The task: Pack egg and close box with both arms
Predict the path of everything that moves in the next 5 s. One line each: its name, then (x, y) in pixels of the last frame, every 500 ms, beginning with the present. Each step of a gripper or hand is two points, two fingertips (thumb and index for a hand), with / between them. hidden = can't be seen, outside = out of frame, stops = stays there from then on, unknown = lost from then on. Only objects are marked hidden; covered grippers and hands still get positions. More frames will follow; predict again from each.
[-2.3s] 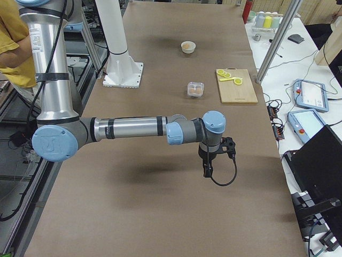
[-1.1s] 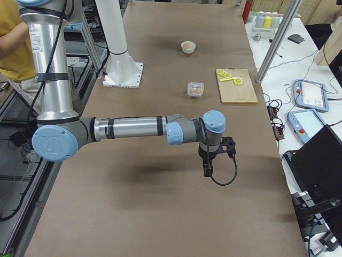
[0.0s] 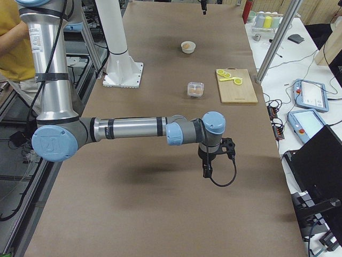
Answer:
hand on the right: outside outside outside outside outside outside outside outside (13, 43)/(11, 51) (13, 40)/(10, 46) (15, 34)/(9, 41)
robot's left gripper: (205, 14)/(204, 17) (201, 21)/(200, 25) (197, 23)/(197, 28) (195, 28)/(195, 33) (196, 36)/(196, 40) (194, 40)/(195, 45) (193, 41)/(194, 46) (191, 41)/(192, 46) (188, 43)/(189, 49) stops

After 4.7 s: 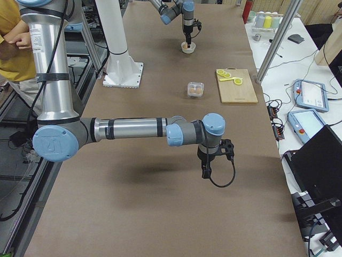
hand on the right: (14, 37)/(9, 43) (15, 31)/(10, 38) (14, 27)/(8, 33) (13, 24)/(7, 28) (9, 27)/(4, 31) (7, 31)/(1, 34) (8, 39)/(3, 45) (9, 47)/(5, 55) (12, 47)/(11, 56) (18, 41)/(20, 48) outside

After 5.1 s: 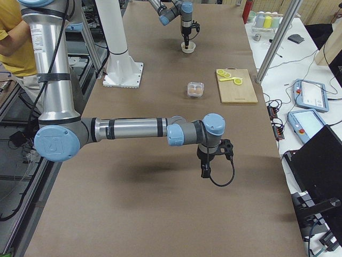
brown egg: (186, 47) (188, 44) (192, 46) (197, 51) (200, 59) (201, 67) (201, 74) (198, 77) (195, 81) (193, 83) (193, 84)
robot's left gripper: (186, 48)/(186, 51) (186, 46)/(187, 49) (191, 45)/(191, 48) (196, 51)/(197, 54) (201, 62)/(201, 65) (203, 71)/(202, 74) (201, 76)/(199, 79) (195, 81)/(194, 84) (193, 83)/(191, 86) (194, 83)/(192, 87) (196, 83)/(194, 87)

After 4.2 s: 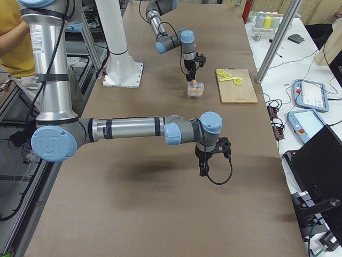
robot's left gripper: (193, 83)/(191, 87) (196, 83)/(194, 87) (196, 83)/(194, 87) (196, 82)/(194, 87) (195, 77)/(192, 83) (195, 53)/(193, 59) (200, 28)/(198, 34) (202, 15)/(201, 22) (204, 13)/(202, 19) (206, 8)/(204, 14) (205, 4)/(202, 9)
robot's right gripper: (199, 158)/(202, 175) (199, 158)/(202, 175) (199, 158)/(202, 175) (199, 158)/(202, 175) (199, 158)/(202, 175) (199, 158)/(202, 175) (200, 152)/(203, 168) (199, 147)/(201, 156) (200, 145)/(200, 145) (199, 137)/(199, 138) (200, 129)/(200, 129)

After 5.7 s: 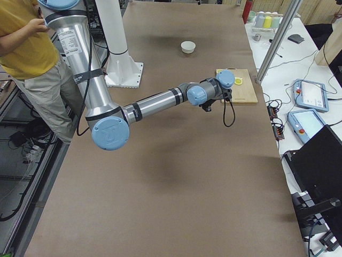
hand on the left: (44, 20)/(49, 25) (41, 16)/(45, 21) (39, 12)/(44, 17) (37, 8)/(43, 13) (35, 5)/(43, 11) (33, 4)/(42, 9) (31, 2)/(42, 7) (29, 3)/(38, 8) (26, 5)/(34, 9) (24, 6)/(29, 11) outside
robot's right gripper: (201, 107)/(201, 107) (199, 98)/(199, 98) (198, 94)/(198, 94) (197, 91)/(197, 91) (198, 84)/(198, 84) (200, 78)/(200, 79) (207, 84)/(209, 91) (214, 102)/(219, 116) (217, 130)/(222, 146) (212, 158)/(217, 175) (203, 170)/(207, 189)

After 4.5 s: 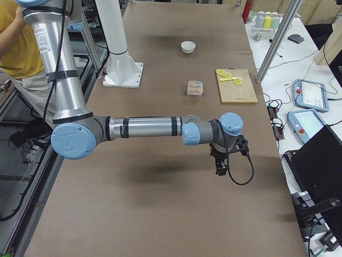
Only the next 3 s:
robot's left gripper: (200, 2)/(197, 6) (200, 2)/(197, 6) (200, 2)/(198, 6) (198, 3)/(197, 7) (199, 3)/(199, 7) (204, 1)/(204, 5) outside/(205, 4)
robot's right gripper: (212, 157)/(218, 174) (204, 170)/(208, 189) (202, 167)/(205, 186) (200, 161)/(203, 180) (197, 162)/(200, 181) (198, 161)/(200, 179) (202, 157)/(206, 175)

